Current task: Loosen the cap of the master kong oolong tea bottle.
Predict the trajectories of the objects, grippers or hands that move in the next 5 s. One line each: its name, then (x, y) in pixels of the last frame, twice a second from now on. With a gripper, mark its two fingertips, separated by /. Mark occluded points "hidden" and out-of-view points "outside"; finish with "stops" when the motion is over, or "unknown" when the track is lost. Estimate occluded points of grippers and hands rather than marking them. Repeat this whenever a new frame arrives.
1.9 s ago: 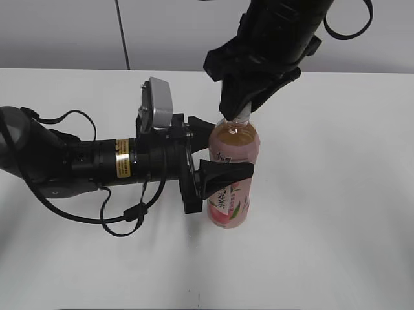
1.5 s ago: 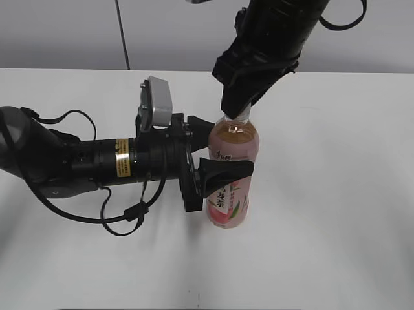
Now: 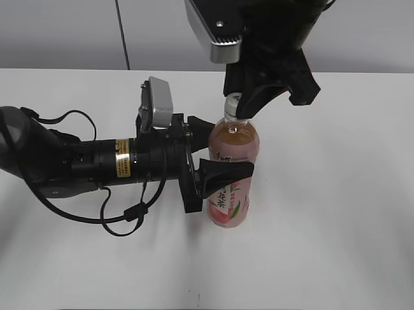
white bottle cap: (237, 106) (236, 105) (236, 105) (236, 104) (227, 90) (229, 83) (277, 62) (333, 78) (330, 149) hidden hidden
robot's right gripper: (242, 112)/(230, 95) (244, 111)/(228, 95) (244, 109)/(226, 94) (245, 108)/(225, 95) (237, 94)/(216, 81) (236, 89)/(217, 74) (278, 74)/(265, 58) (342, 84)/(337, 71) (329, 175)/(328, 167) (324, 172)/(326, 164) (331, 167)/(335, 159)

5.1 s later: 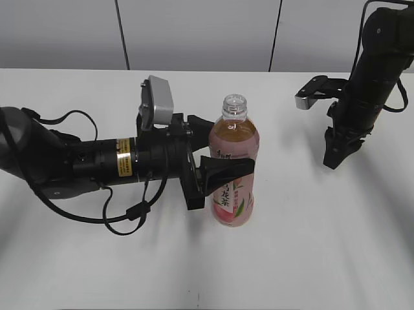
robot's right gripper: (331, 167)/(335, 159) (331, 175)/(337, 167) (323, 182)/(342, 170) (337, 139)/(365, 131) (409, 89)/outside outside outside stops

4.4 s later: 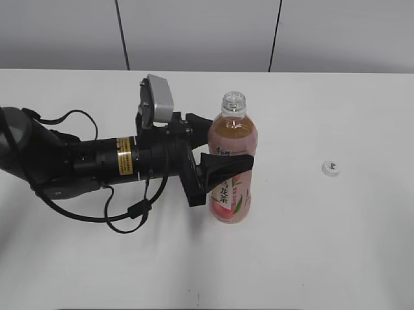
robot's left gripper: (239, 136)/(249, 159) (241, 141)/(250, 166) (242, 145)/(251, 170) (241, 148)/(250, 174) (241, 149)/(250, 179) (242, 139)/(251, 171) (237, 142)/(247, 173) (228, 141)/(240, 171) (224, 150)/(235, 179) (221, 157)/(232, 186) (214, 153)/(226, 183)

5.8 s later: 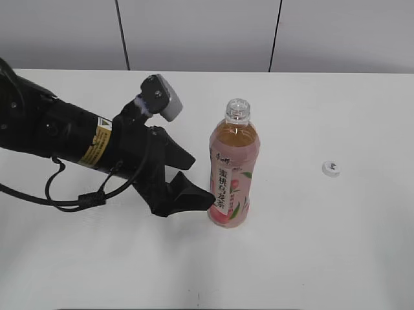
robot's left gripper: (197, 170)/(208, 198) (182, 152)/(197, 178) (158, 138)/(176, 155) (158, 138)/(176, 155) (149, 120)/(170, 138) (131, 92)/(156, 109) (131, 76)/(159, 86) (96, 55)/(129, 68) (31, 68)/(71, 81) (4, 77)/(45, 92) outside

